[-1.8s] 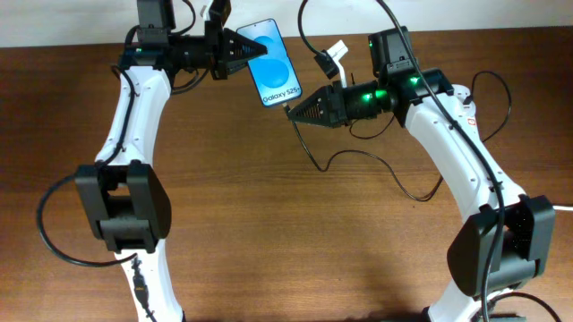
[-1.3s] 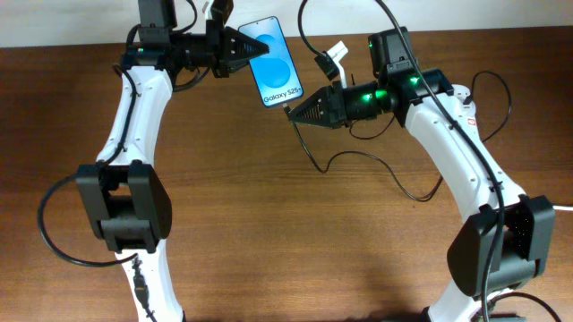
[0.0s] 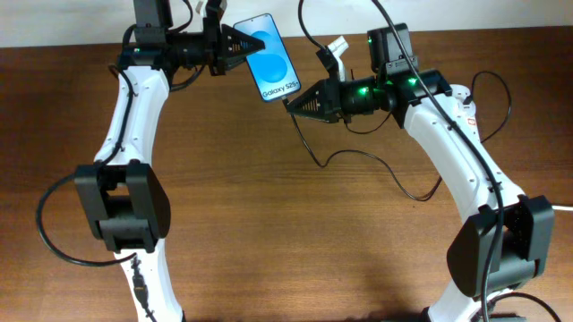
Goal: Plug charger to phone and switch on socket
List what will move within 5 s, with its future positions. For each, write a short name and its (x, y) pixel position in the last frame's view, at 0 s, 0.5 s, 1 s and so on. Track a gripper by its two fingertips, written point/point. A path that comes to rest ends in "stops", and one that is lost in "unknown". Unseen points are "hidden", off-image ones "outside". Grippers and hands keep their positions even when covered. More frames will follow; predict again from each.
blue-screen smartphone: (267, 57) (269, 55) (272, 56) (267, 56) (239, 52) (240, 52) (239, 52) (238, 52) (238, 52) (246, 54) (265, 59)
black charger cable: (387, 164) (387, 164) (388, 164) (389, 163) (388, 163) (384, 164) (383, 165) (383, 165) (395, 164) (409, 163) (401, 163)
robot's left gripper: (264, 46)/(264, 46) (266, 45)/(266, 44) (270, 46)/(270, 45) (272, 48)/(272, 47) (235, 41)/(235, 40) (235, 41)/(235, 40) (235, 41)/(235, 40) (232, 40)/(232, 40) (232, 40)/(232, 40) (240, 42)/(240, 41) (271, 49)/(271, 48)
robot's right gripper: (290, 108)/(290, 108) (290, 106)/(290, 107) (299, 105)/(299, 105) (302, 115)/(302, 115) (298, 163)/(301, 163) (294, 170)/(311, 169) (280, 174)/(290, 175) (274, 177)/(279, 178) (285, 158)/(285, 158) (317, 130)/(318, 130) (295, 136)/(296, 136)

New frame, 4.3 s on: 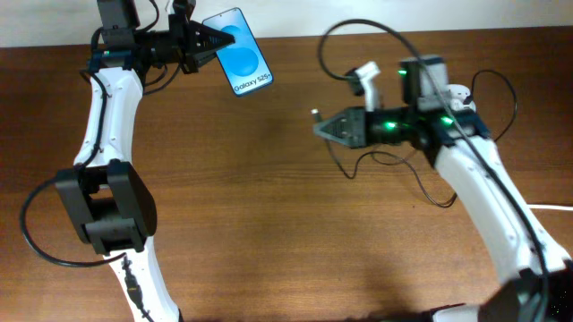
blue-screen smartphone: (238, 52) (257, 57) (276, 62) (280, 62) (273, 59) (266, 57) stops
black charger cable: (412, 163) (404, 163) (397, 163) (393, 162) (392, 160) stops
robot's left gripper: (232, 40)/(232, 40) (266, 48)/(266, 47) (281, 50)/(281, 50) (266, 45)/(266, 45) (258, 43)/(258, 42) stops
robot's right gripper: (319, 129)/(319, 129) (295, 136)/(296, 136) (295, 132)/(295, 132) (293, 120)/(293, 120) (277, 123)/(277, 123) (284, 116)/(284, 116) (282, 115)/(283, 115) (281, 119)/(281, 119) stops

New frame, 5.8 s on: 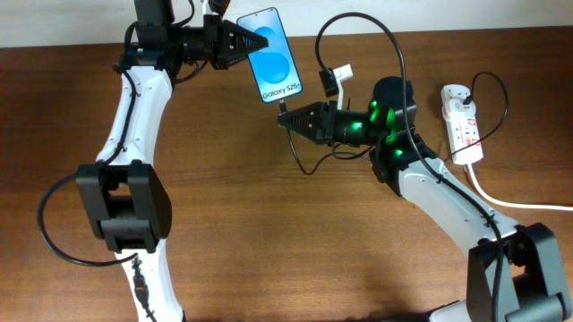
blue-screen smartphone: (269, 55) (269, 55) (269, 53) (269, 53) (271, 53) (272, 53) (275, 55) (281, 57) stops
robot's left gripper: (266, 43)/(266, 42) (266, 42)/(266, 41) (266, 41)/(266, 41) (266, 41)/(266, 41) (266, 41)/(266, 41) (266, 42)/(266, 42) (270, 42)/(270, 41) (277, 44)/(277, 43) stops
robot's right gripper: (280, 120)/(280, 120) (281, 117)/(281, 117) (285, 114)/(285, 114) (284, 115)/(284, 115) (281, 117)/(281, 117) (279, 118)/(279, 118) (287, 116)/(287, 116) (303, 114)/(303, 114) (288, 129)/(289, 129) (288, 127)/(288, 127) (293, 123)/(293, 123)

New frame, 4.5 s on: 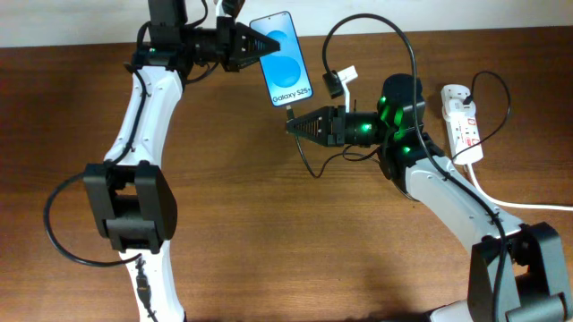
robot's right gripper: (288, 127)/(288, 127) (293, 123)/(293, 123) (293, 123)/(293, 123) (293, 121)/(293, 121) (293, 119)/(293, 119) (302, 110)/(302, 110) (292, 119)/(292, 119) (288, 122)/(288, 122) stops

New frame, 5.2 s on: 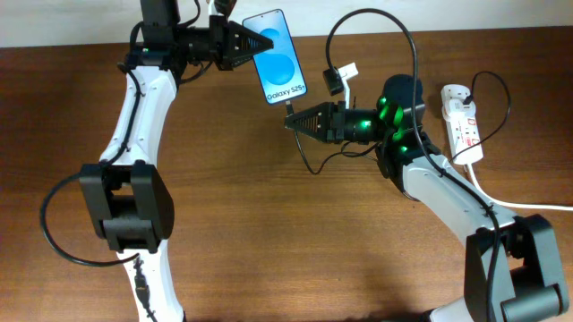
blue-screen smartphone: (275, 56) (274, 56) (276, 56) (280, 56) (283, 55) (289, 56) (289, 57) (284, 63) (274, 98) (266, 130) (262, 144)
black charger cable: (391, 160) (391, 160) (391, 160) (392, 160) (392, 160) (393, 161) (393, 162) (391, 164) (391, 170) (391, 174) (389, 174)
robot's left gripper: (271, 44)/(271, 43) (271, 44)/(271, 43) (273, 43)/(273, 43) (277, 43)/(277, 43) (280, 43)/(280, 43) (286, 43)/(286, 43) (291, 47)/(291, 47) (285, 49)/(285, 49) (276, 85)/(276, 84) (262, 118)/(262, 117) (260, 134)/(261, 134)
robot's right gripper: (288, 122)/(288, 122) (288, 120)/(288, 120) (288, 120)/(288, 120) (292, 117)/(292, 117) (295, 117)/(295, 117) (300, 116)/(300, 116) (300, 108)/(301, 109) (300, 102)/(305, 108) (338, 109)/(348, 126) (349, 139)/(376, 155) (344, 146)/(376, 158)

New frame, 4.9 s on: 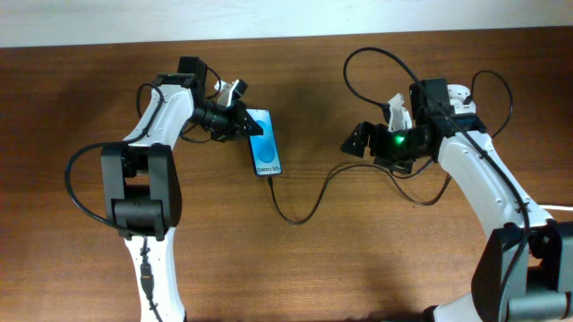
blue-screen smartphone: (263, 142) (259, 150) (256, 155) stops
robot's left gripper: (261, 133)/(262, 133) (257, 142)/(258, 142) (248, 148)/(259, 142) (235, 152)/(256, 143) (197, 129)/(218, 117) (135, 93)/(179, 77) stops
robot's right gripper: (344, 146)/(375, 158) (345, 148)/(377, 160) (345, 148)/(377, 160) (346, 150)/(377, 162) (348, 141)/(382, 150) (371, 129)/(408, 137) (412, 134)/(448, 149) (483, 101)/(525, 122) (555, 106)/outside (517, 105)/(543, 133) (489, 109)/(520, 134)

